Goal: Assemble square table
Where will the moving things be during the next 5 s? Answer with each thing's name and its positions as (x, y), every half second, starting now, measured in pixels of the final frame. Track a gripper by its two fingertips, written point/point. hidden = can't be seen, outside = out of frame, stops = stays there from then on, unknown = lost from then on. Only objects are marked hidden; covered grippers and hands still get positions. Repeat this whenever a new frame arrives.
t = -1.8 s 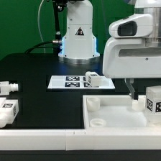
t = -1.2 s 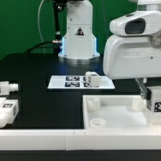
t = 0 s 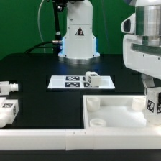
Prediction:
gripper: (153, 97)/outside (143, 95)/outside (140, 98)/outside (149, 97)/outside (154, 97)/outside outside (151, 96)/outside (143, 98)/outside (146, 102)/outside (149, 101)/outside (152, 100)/(159, 105)

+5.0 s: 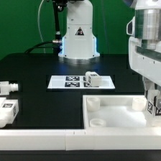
gripper: (152, 100)/(159, 105) (153, 100)/(156, 105) (142, 97)/outside (145, 99)/outside (150, 99)/outside (154, 100)/outside (159, 100)/outside outside outside outside outside

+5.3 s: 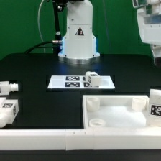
gripper: (160, 67)/outside (155, 67)/outside (144, 70)/outside (133, 75)/outside (121, 77)/(150, 76) (113, 77)/(140, 76) (101, 75)/(125, 73) (94, 76)/(116, 76) (96, 81)/(117, 77) (94, 80)/(114, 77) (87, 76)/(108, 75)

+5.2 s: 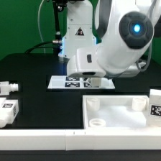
white table leg: (93, 79) (93, 79) (93, 76) (93, 68) (94, 61) (95, 59) (88, 65) (84, 63) (90, 68) (96, 73) (98, 85)
gripper: (86, 78)/(107, 78) (85, 78)/(105, 78) (90, 78)/(99, 78) (86, 63)/(97, 63) (87, 63)/(98, 62) (88, 56)/(101, 55) (81, 58)/(94, 58) (76, 55)/(90, 56) (83, 60)/(98, 61) (89, 63)/(105, 64) (82, 82)/(97, 83)

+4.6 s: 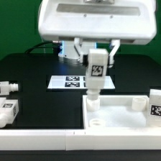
white table leg: (157, 109) (157, 109) (156, 109) (155, 109) (154, 109) (153, 109) (153, 109) (153, 109) (155, 109) (157, 109) (157, 109)
white table leg: (97, 73) (98, 87) (99, 98) (100, 104) (99, 106) (98, 106) (98, 106) (98, 106) (98, 106) (97, 106) (99, 106)
gripper: (87, 64)/(103, 65) (85, 83)/(100, 84) (90, 91)/(105, 91) (92, 96)/(107, 96) (89, 99)/(104, 100) (80, 99)/(111, 100) (82, 91)/(117, 90) (83, 98)/(118, 97) (92, 97)/(107, 98) (92, 97)/(103, 100) (94, 97)/(99, 101)

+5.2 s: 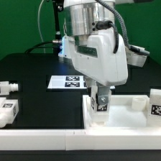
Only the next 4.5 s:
gripper: (93, 96)/(101, 102) (87, 95)/(116, 100) (85, 98)/(120, 99) (92, 97)/(107, 98) (95, 98)/(104, 102) (96, 98)/(103, 103) (87, 95)/(116, 102) (84, 97)/(118, 98) (93, 97)/(108, 98) (100, 97)/(109, 102)

